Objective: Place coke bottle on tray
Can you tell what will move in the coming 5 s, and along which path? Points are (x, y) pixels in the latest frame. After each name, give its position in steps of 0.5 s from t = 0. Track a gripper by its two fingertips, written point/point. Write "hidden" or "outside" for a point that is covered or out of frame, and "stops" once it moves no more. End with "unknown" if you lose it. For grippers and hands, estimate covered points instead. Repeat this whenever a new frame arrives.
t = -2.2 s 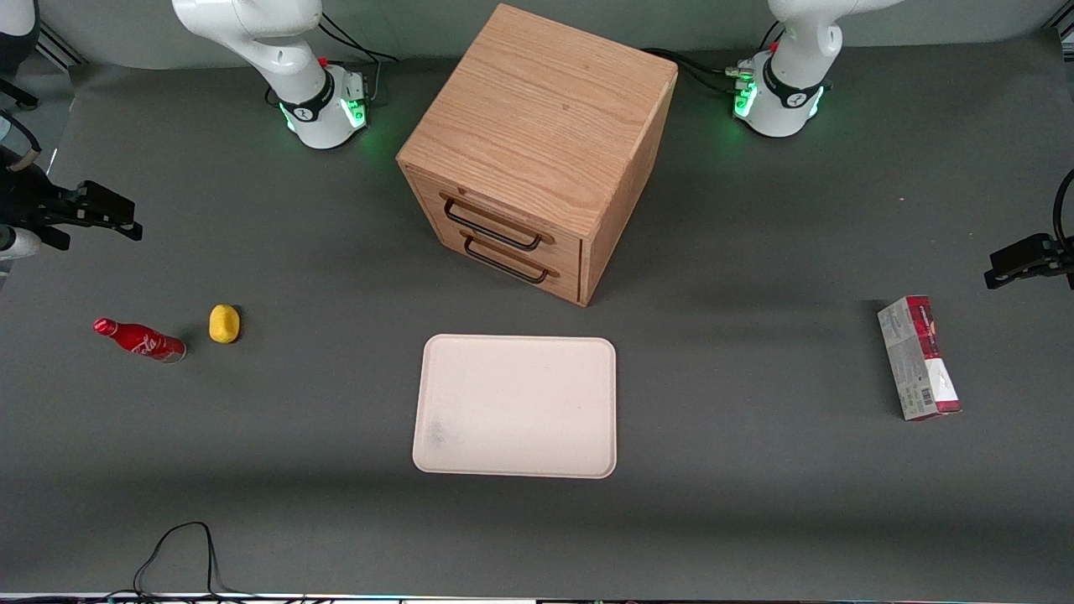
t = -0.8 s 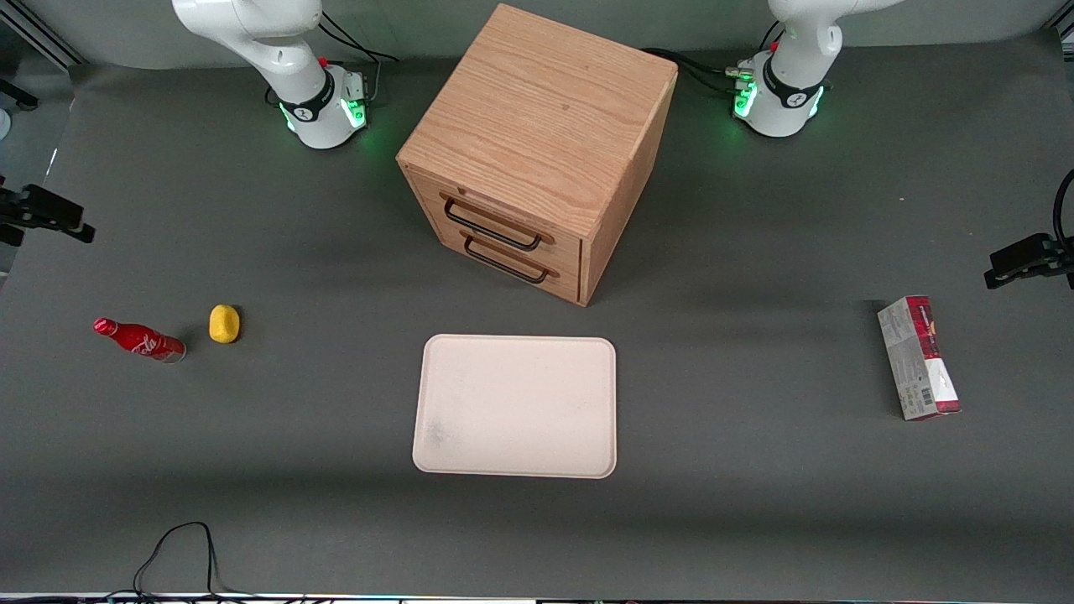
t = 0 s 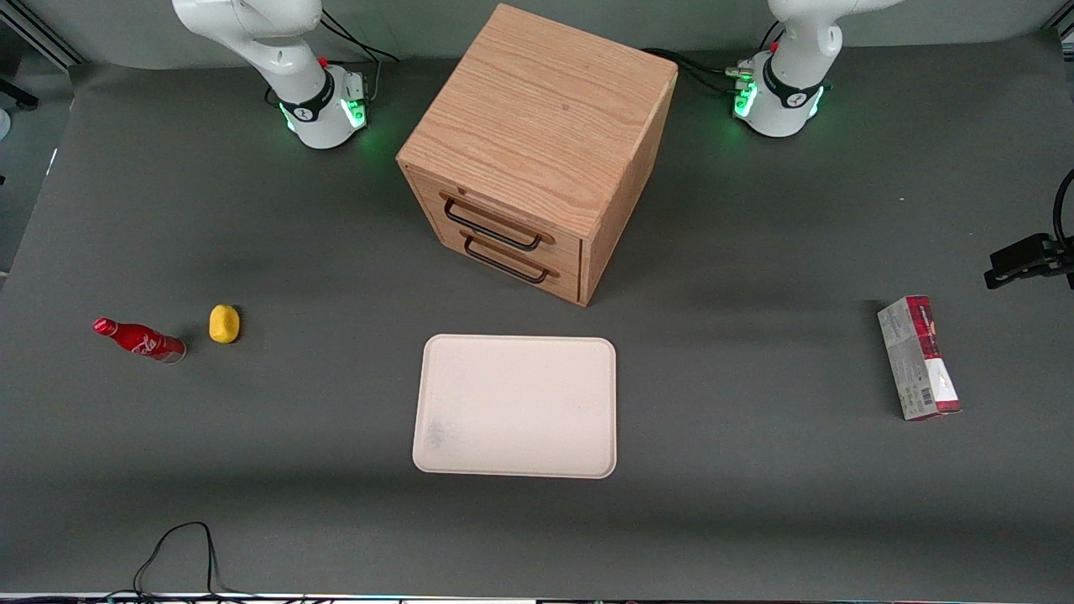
red coke bottle: (144, 342) (144, 342) (144, 342) (144, 342) (144, 342) (143, 342) (135, 340) (127, 337) (105, 329) (15, 293) (27, 292)
gripper: outside outside/(20, 290) (21, 318)/(76, 311) (62, 325)/(113, 318) (87, 341)/(136, 332) (92, 343)/(140, 334) (97, 339)/(142, 329) (117, 336)/(133, 332) (63, 329)/(81, 323) outside outside

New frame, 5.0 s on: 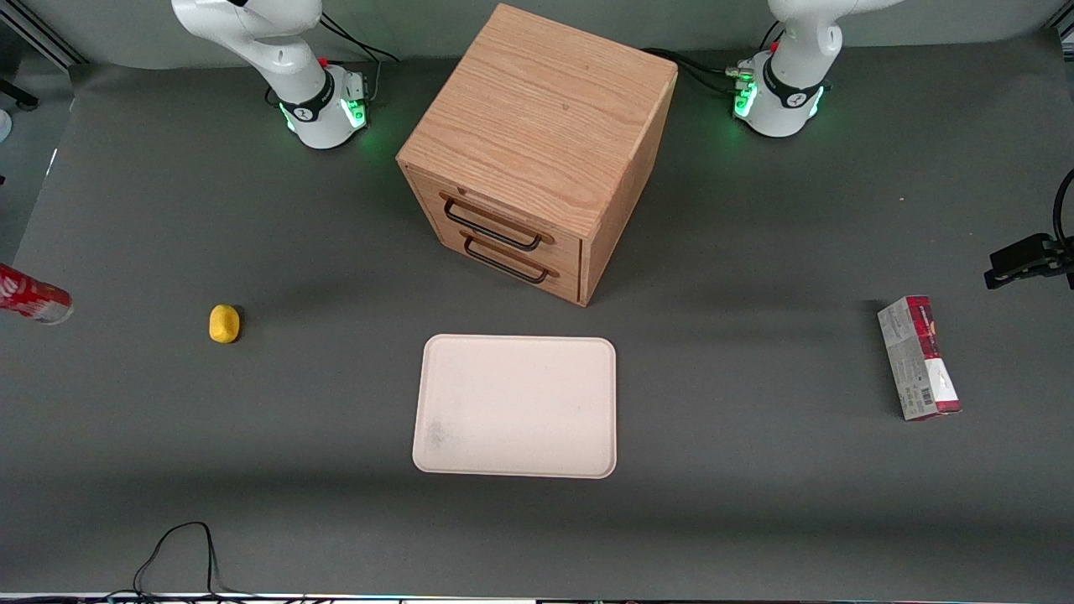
red coke bottle: (17, 290) (160, 310) (319, 332) (361, 360) (403, 388) (435, 410) stops
gripper: outside (136, 297)/(163, 287) (290, 320)/(314, 314) (349, 323)/(373, 317) (393, 379)/(413, 374) (414, 405)/(433, 400) (415, 414)/(439, 408) (397, 418)/(450, 405) (328, 336)/(391, 323) (208, 269)/(278, 262) (108, 261)/(172, 261)

